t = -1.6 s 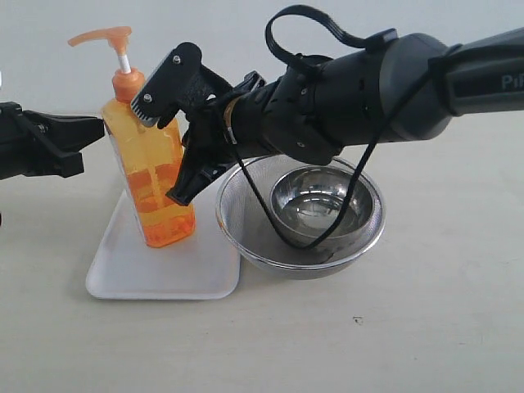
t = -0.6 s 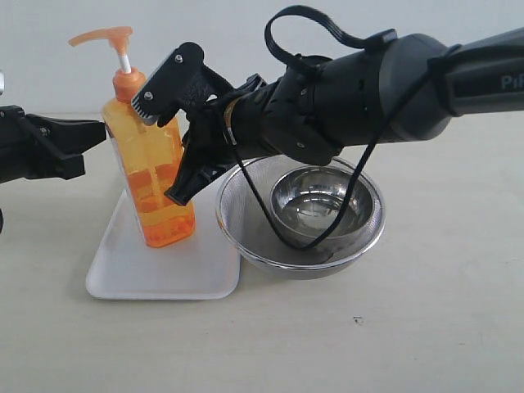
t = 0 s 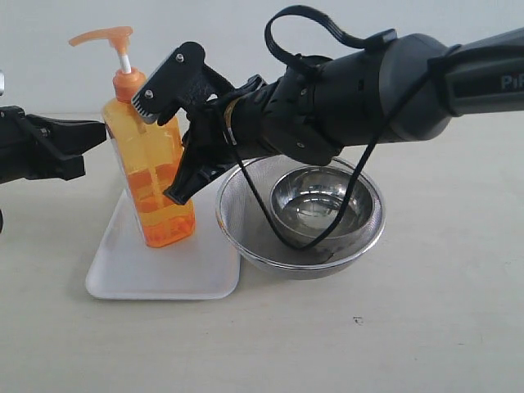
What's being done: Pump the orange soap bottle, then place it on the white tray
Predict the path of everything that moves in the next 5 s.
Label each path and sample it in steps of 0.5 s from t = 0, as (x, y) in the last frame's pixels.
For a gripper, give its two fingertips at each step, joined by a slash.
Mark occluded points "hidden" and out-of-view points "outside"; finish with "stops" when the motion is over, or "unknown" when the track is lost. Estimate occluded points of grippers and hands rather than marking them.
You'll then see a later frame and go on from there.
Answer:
robot's left gripper: (104, 130)/(107, 131) (105, 127)/(108, 129) (108, 127)/(111, 128) (113, 105)/(115, 106) (114, 104)/(116, 105) (63, 96)/(66, 97) (32, 93)/(36, 94) outside outside outside outside
robot's right gripper: (187, 148)/(187, 147) (185, 148)/(185, 148) (177, 155)/(177, 155) (172, 155)/(172, 155) (171, 155)/(171, 154) (204, 131)/(204, 131) (250, 71)/(250, 71) (269, 71)/(269, 71) stops

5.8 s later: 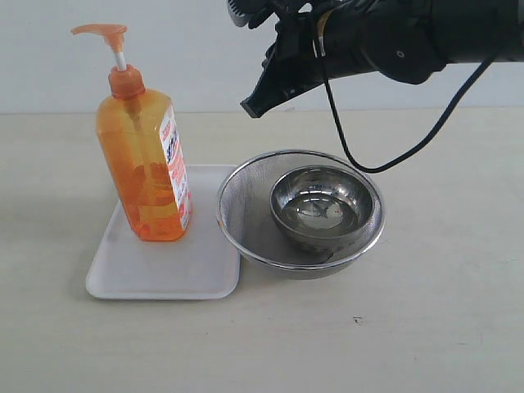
robot's right gripper: (267, 67)/(267, 67) (267, 67)/(267, 67) (267, 67)/(267, 67) (267, 67)/(267, 67) (267, 67)/(267, 67) (266, 66)/(266, 66) (266, 66)/(266, 66) (264, 65)/(265, 64) (262, 61)/(262, 61) (262, 61)/(262, 61) (267, 52)/(267, 52)

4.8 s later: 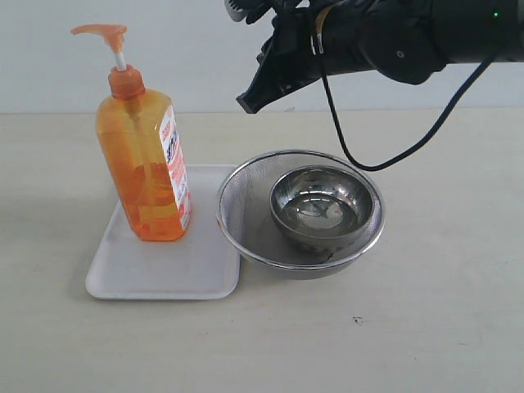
robot's right gripper: (262, 61)/(262, 61) (340, 1)/(341, 0) outside outside outside outside outside outside outside outside outside

